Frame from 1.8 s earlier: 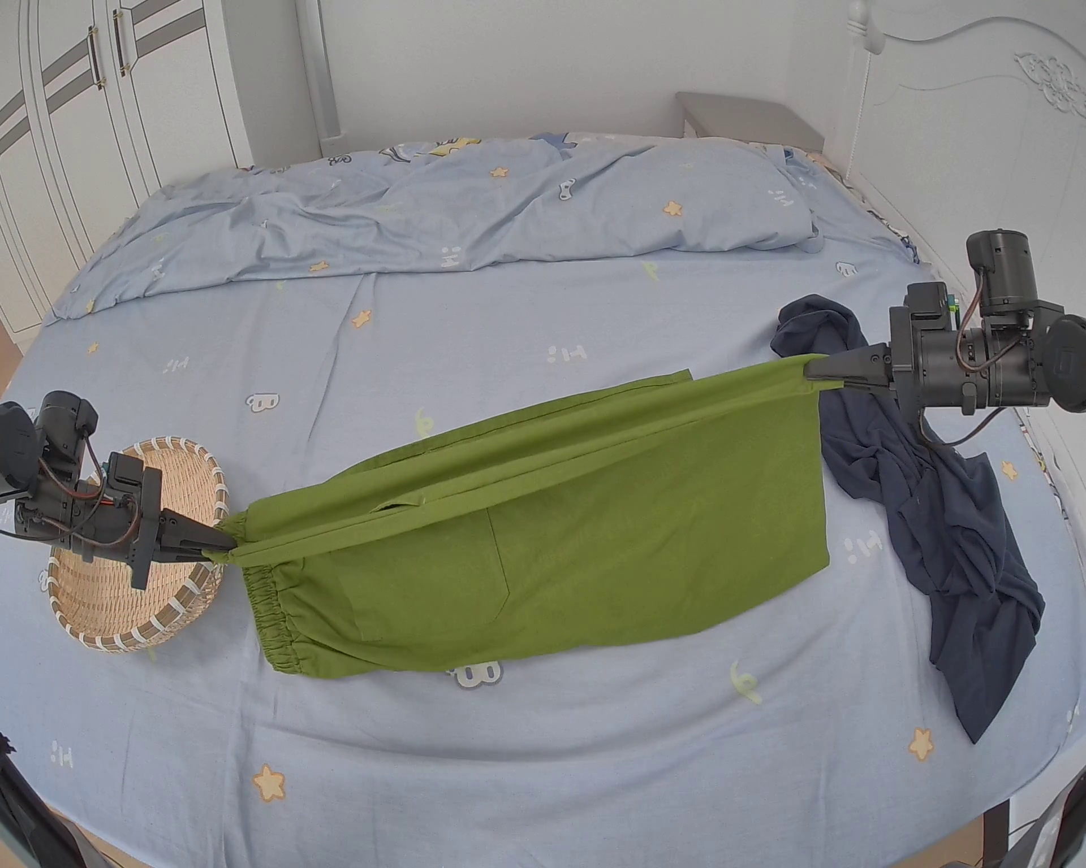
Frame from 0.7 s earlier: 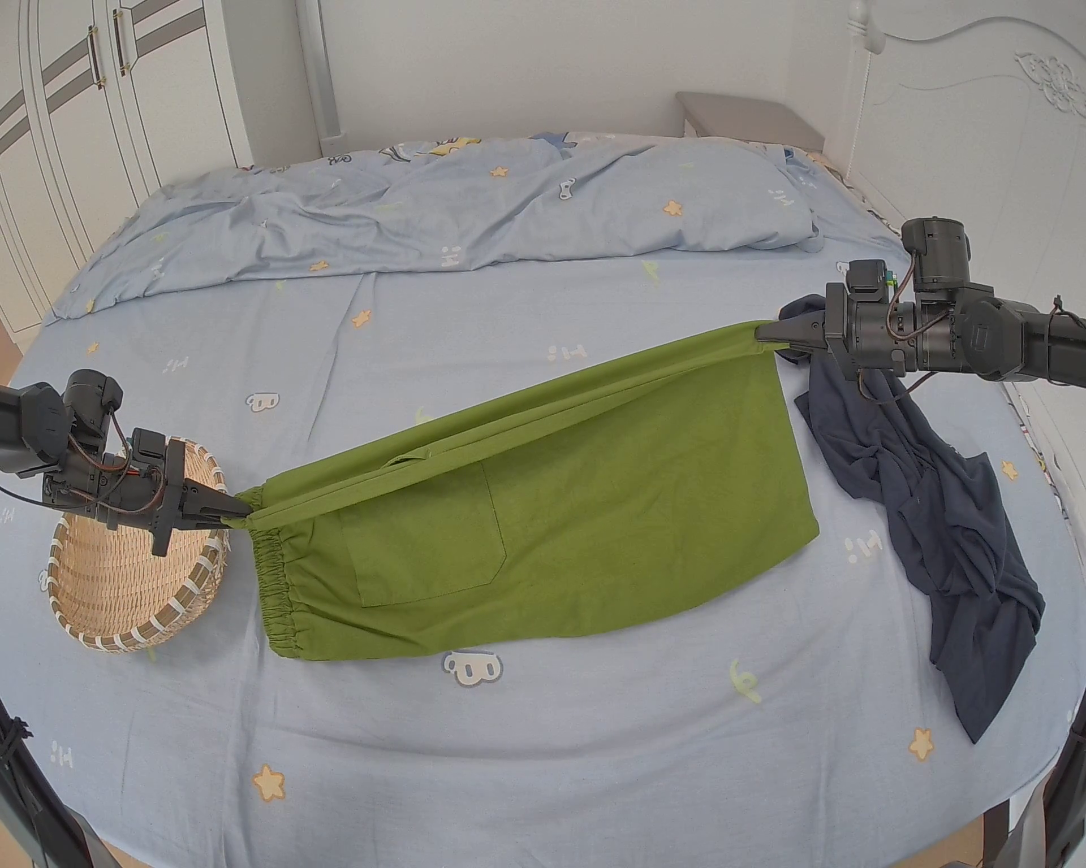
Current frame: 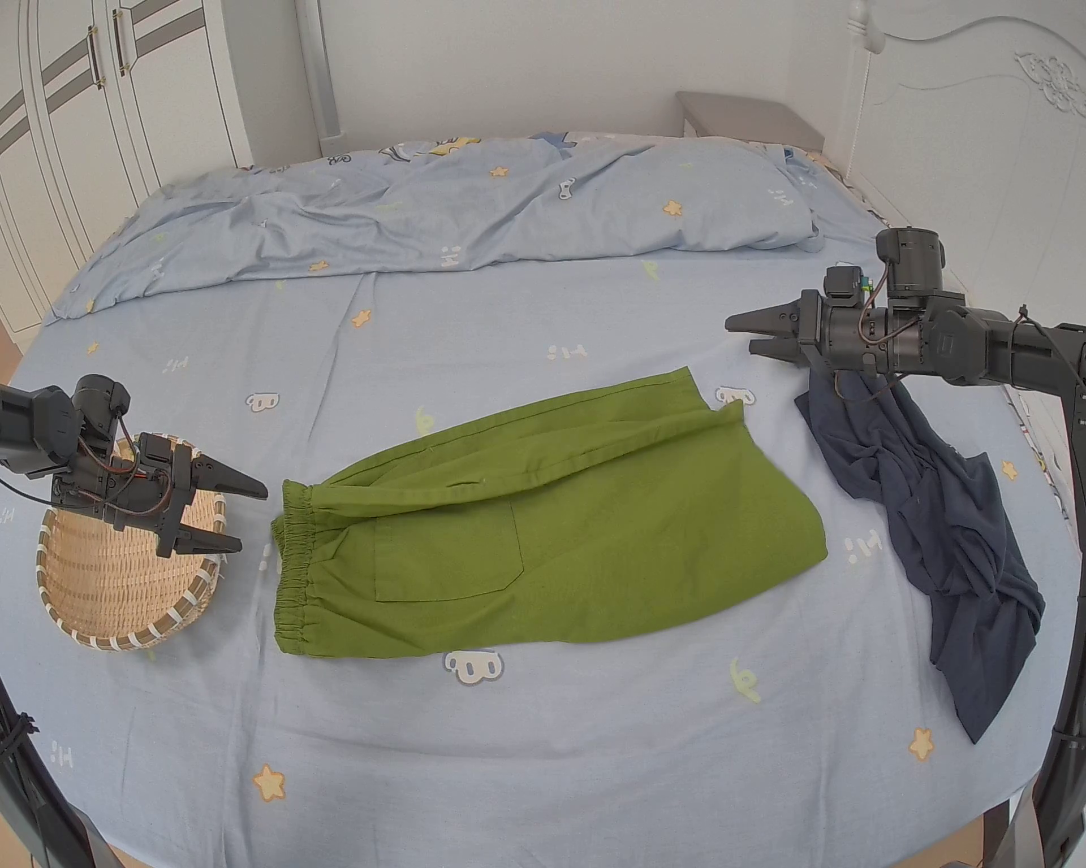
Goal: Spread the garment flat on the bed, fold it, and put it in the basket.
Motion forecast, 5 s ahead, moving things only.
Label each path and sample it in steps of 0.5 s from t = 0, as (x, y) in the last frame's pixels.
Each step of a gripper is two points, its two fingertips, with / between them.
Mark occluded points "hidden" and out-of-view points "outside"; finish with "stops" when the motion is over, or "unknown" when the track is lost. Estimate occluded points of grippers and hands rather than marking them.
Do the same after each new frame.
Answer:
robot's left gripper: (234, 539)/(257, 489) (251, 538)/(281, 481) (285, 511)/(315, 436) (289, 518)/(315, 430) (273, 527)/(300, 494) (266, 459)/(297, 470) (284, 479)/(319, 493) (308, 493)/(311, 494) (290, 510)/(293, 511) (271, 508)/(274, 509) (268, 511)/(271, 511)
robot's right gripper: (727, 327)/(750, 350) (702, 353)/(735, 383) (742, 395)/(774, 426) (784, 374)/(810, 408) stops

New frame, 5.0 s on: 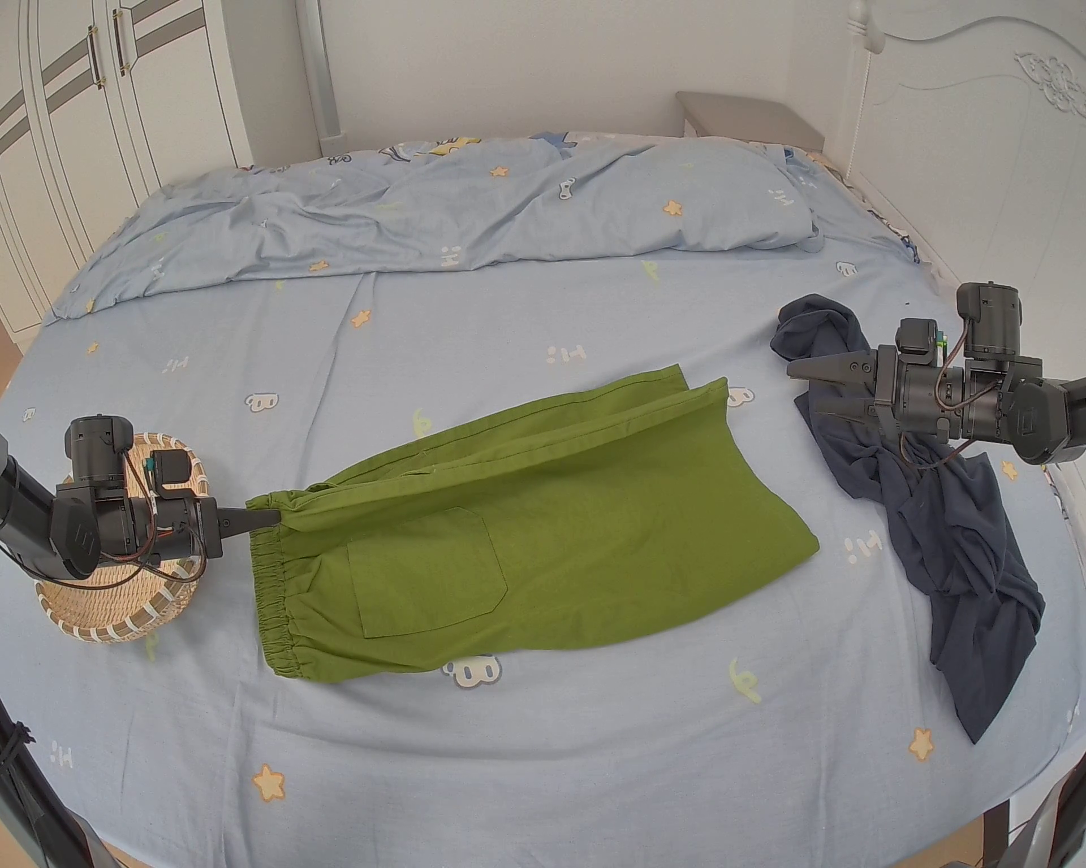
robot's left gripper: (268, 511)/(271, 511) (260, 505)/(277, 507) (243, 483)/(276, 468) (260, 582)/(283, 522) (254, 591)/(284, 538) (263, 598)/(298, 553) (286, 597)/(324, 557) (303, 606)/(338, 563) (323, 598)/(331, 588) (316, 572)/(320, 564) (305, 559)/(309, 550)
robot's right gripper: (785, 374)/(811, 406) (785, 374)/(811, 407) (785, 373)/(811, 406) (789, 367)/(814, 401) (790, 366)/(815, 399) (789, 367)/(814, 400) (788, 368)/(813, 401) (789, 367)/(814, 401) (788, 365)/(814, 400) (782, 410)/(814, 449) (746, 467)/(780, 497)

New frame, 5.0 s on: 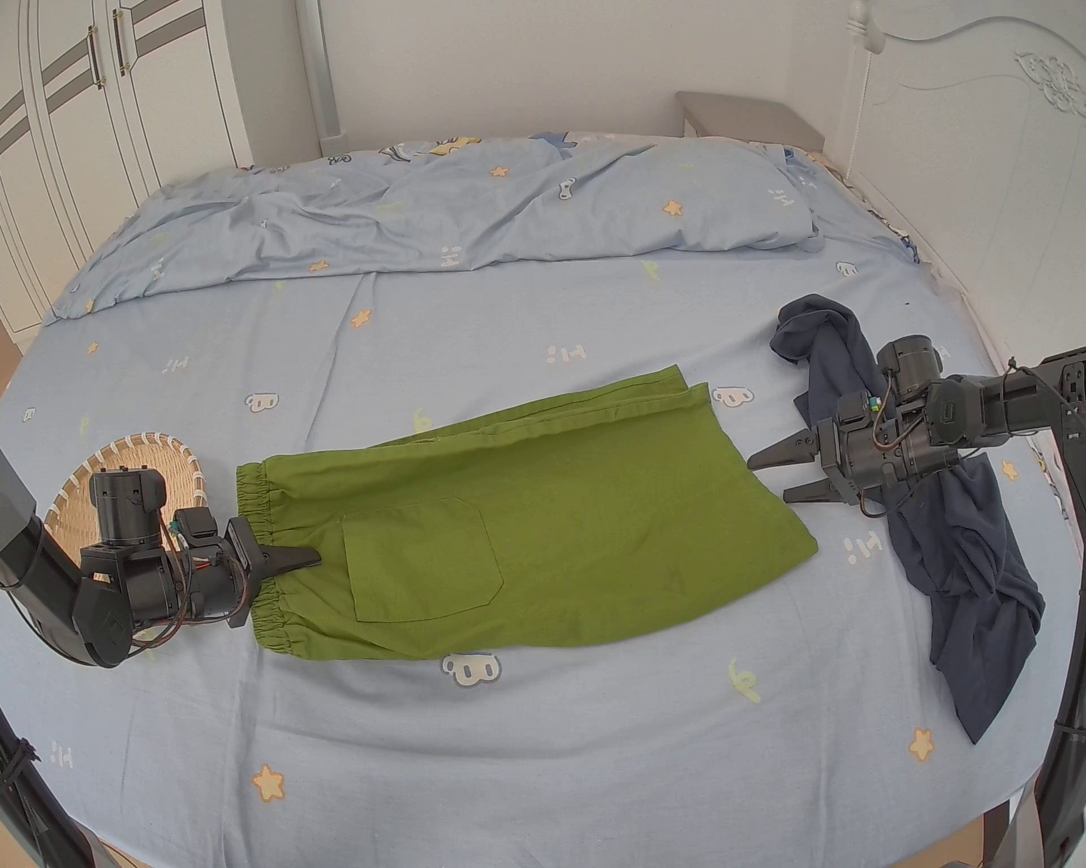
green shorts: (523, 526) (523, 526) (523, 526) (527, 531) (549, 568) (554, 669) (524, 733) (512, 742) stops
robot's left gripper: (305, 559)/(309, 550) (304, 557)/(309, 548) (304, 557)/(309, 549) (306, 568)/(311, 559) (296, 584)/(301, 574) (279, 684)/(285, 677) (262, 768)/(268, 765) (257, 763)/(263, 759) (255, 746)/(261, 743) stops
robot's right gripper: (746, 467)/(780, 497) (723, 491)/(759, 518) (713, 514)/(735, 530) (734, 515)/(737, 518) (787, 523)/(790, 526) (819, 685)/(822, 686) (799, 797)/(814, 789) (797, 737)/(830, 723) (772, 603)/(808, 599) (735, 647)/(774, 636) (731, 643)/(767, 633)

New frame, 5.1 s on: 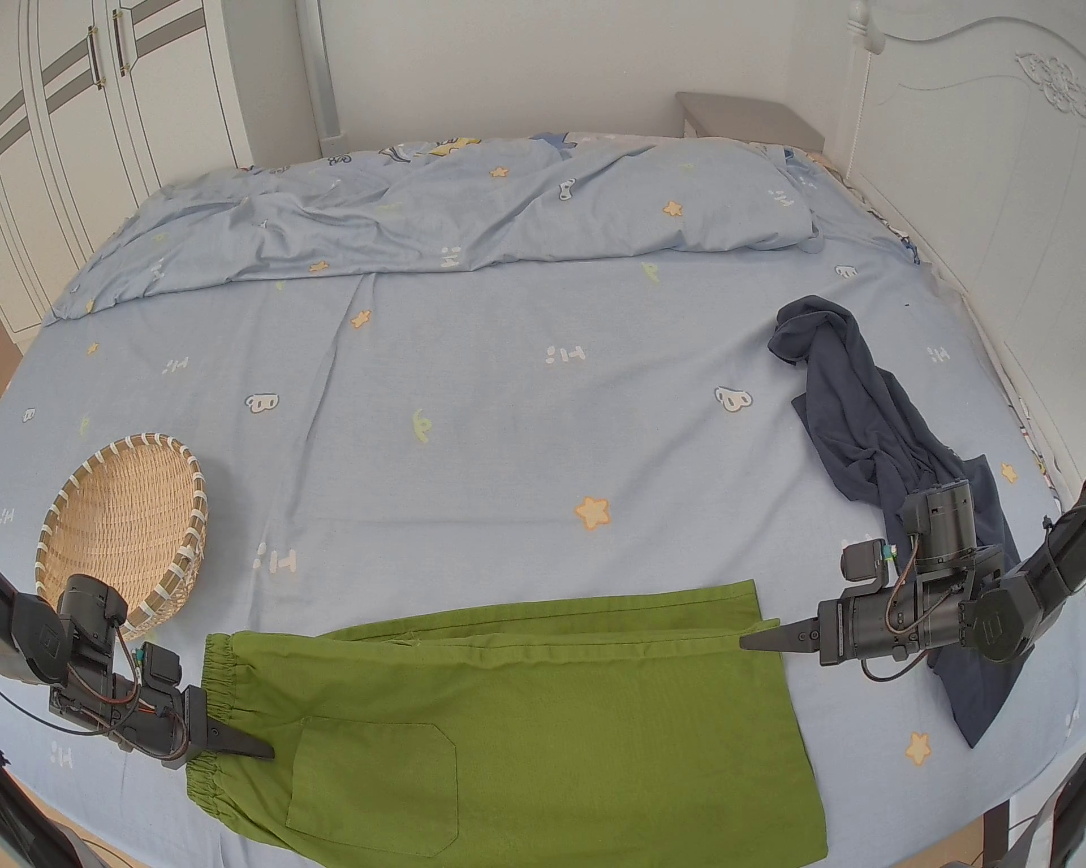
green shorts: (509, 739) (511, 739) (512, 737) (513, 735) (507, 728) (467, 705) (437, 682) (468, 675) (499, 669) (526, 680) (544, 711)
robot's left gripper: (260, 749)/(266, 746) (261, 751)/(267, 748) (259, 748)/(265, 745) (259, 748)/(265, 744) (254, 740)/(260, 737) (200, 648)/(205, 642) (146, 573)/(151, 565) (209, 543)/(218, 535) (368, 529)/(383, 521) (523, 585)/(542, 578) (543, 631)/(666, 581)
robot's right gripper: (737, 643)/(761, 637) (753, 630)/(756, 629) (743, 571)/(746, 570) (735, 572)/(738, 571) (713, 577)/(757, 574) (756, 532)/(797, 542) (764, 513)/(805, 524) stops

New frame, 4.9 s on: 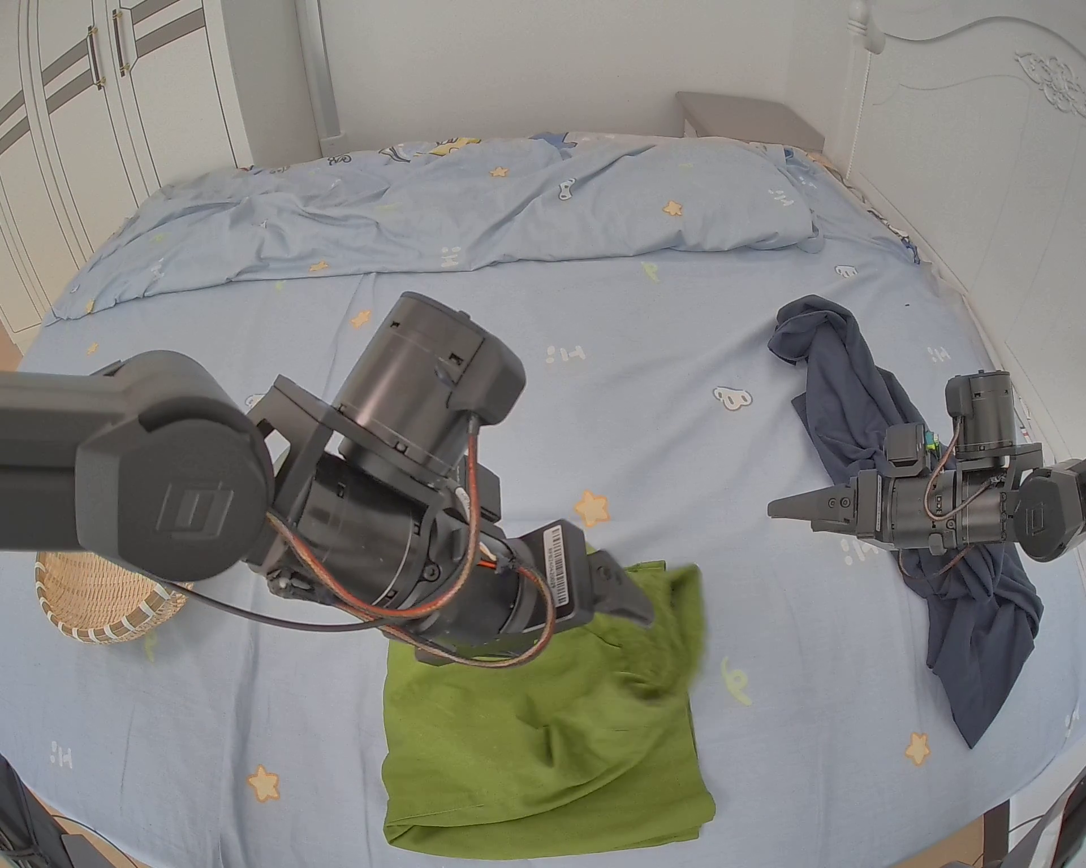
green shorts: (543, 712) (546, 708) (549, 703) (551, 698) (558, 696) (542, 683) (475, 658) (387, 593) (383, 585) (360, 557) (337, 529)
wicker basket: (122, 537) (122, 537) (122, 537) (122, 537) (122, 537) (122, 537) (122, 537) (124, 541) (163, 551) (186, 559) (210, 567)
robot's left gripper: (531, 639)/(642, 604) (481, 630)/(582, 570) (363, 653)/(417, 614) (409, 707)/(465, 681) (462, 707)/(518, 682) (482, 686)/(487, 683) (412, 627)/(417, 623) (342, 525)/(346, 519) (341, 517)/(345, 510) (343, 531)/(347, 525) (335, 484)/(339, 480)
robot's right gripper: (766, 512)/(808, 524) (764, 512)/(805, 524) (780, 491)/(815, 504) (783, 489)/(815, 499) (782, 489)/(814, 498) (779, 491)/(812, 500) (779, 488)/(813, 500) (768, 499)/(803, 512) (759, 507)/(797, 517) stops

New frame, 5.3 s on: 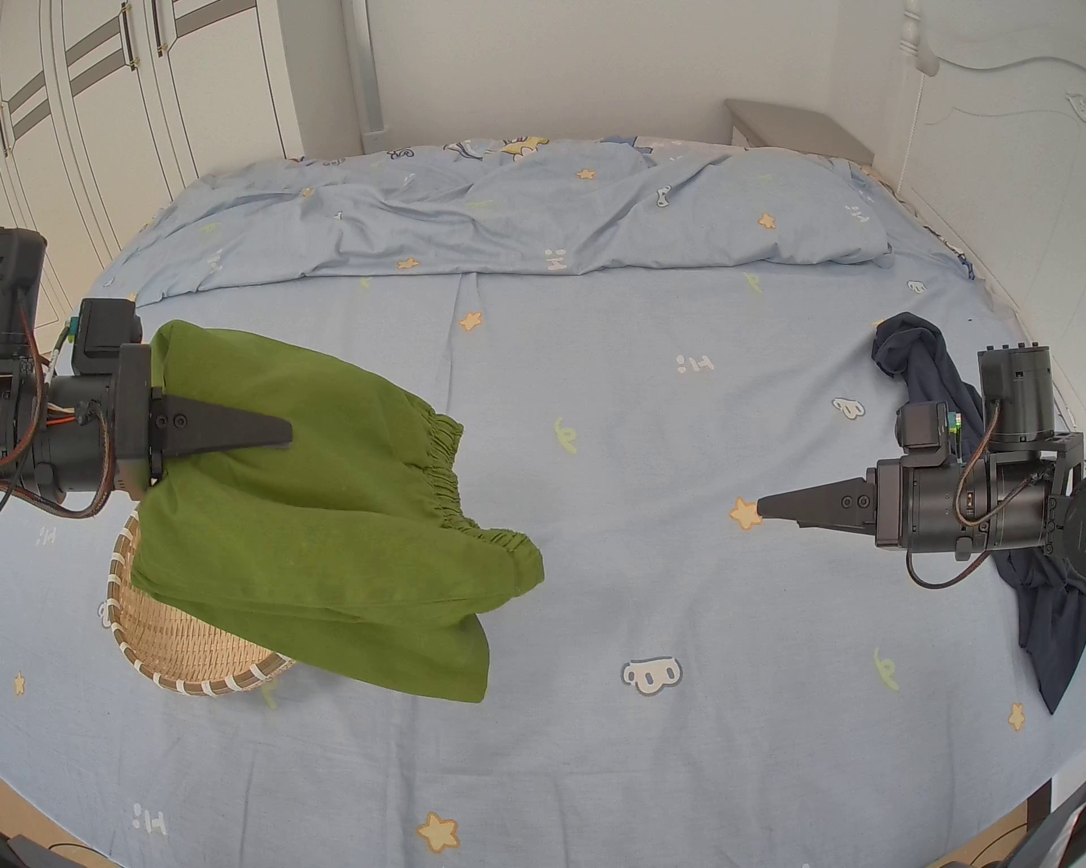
green shorts: (322, 512) (282, 499) (242, 486) (236, 532) (241, 570) stops
robot's left gripper: (278, 421)/(281, 416) (187, 336)/(189, 331) (165, 367)/(167, 362) (135, 493)/(136, 487) (168, 543)/(171, 537) (194, 563)/(200, 553) (131, 578)/(178, 516) (65, 530)/(117, 471) (4, 602)/(33, 577) (21, 764)/(68, 815) (37, 718)/(112, 761)
robot's right gripper: (756, 510)/(793, 518) (758, 509)/(796, 517) (762, 509)/(799, 516) (775, 513)/(807, 512) (777, 514)/(807, 511) (776, 515)/(807, 512) (777, 515)/(807, 512) (810, 537)/(840, 527) (972, 680)/(986, 624) (1003, 804)/(1029, 724) (1025, 725)/(1080, 684)

